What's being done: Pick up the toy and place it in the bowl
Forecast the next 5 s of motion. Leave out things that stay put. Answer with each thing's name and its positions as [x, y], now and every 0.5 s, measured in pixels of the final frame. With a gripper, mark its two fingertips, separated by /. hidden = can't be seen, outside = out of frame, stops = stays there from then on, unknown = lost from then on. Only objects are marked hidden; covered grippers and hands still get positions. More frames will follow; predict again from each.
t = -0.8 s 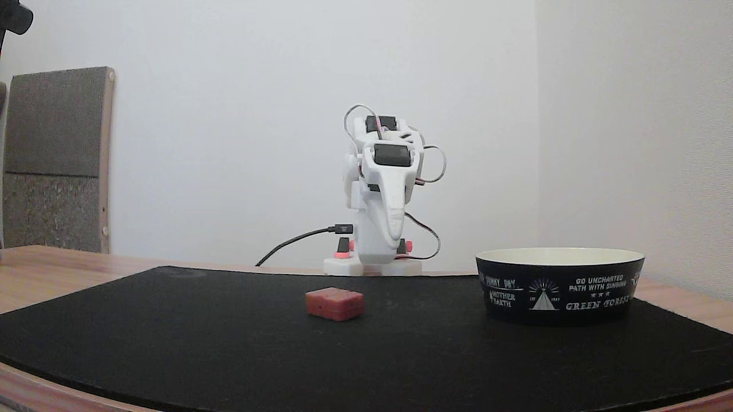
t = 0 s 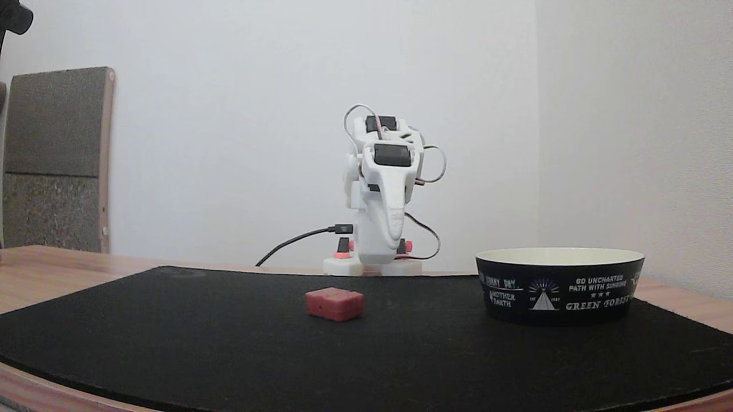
red toy block: [334, 303] [334, 303] [334, 303] [334, 303] [334, 303] [334, 303] [334, 303] [334, 303] [353, 275] [436, 220] [545, 222]
white robot gripper: [396, 238]/[394, 246] [388, 228]/[387, 234] [379, 218]/[380, 222] [352, 216]/[369, 224] [278, 251]/[349, 274] [298, 292]/[367, 299] [284, 307]/[360, 307] [282, 306]/[359, 307] [321, 283]/[370, 280] [429, 224]/[439, 229] [555, 177]/[528, 216]

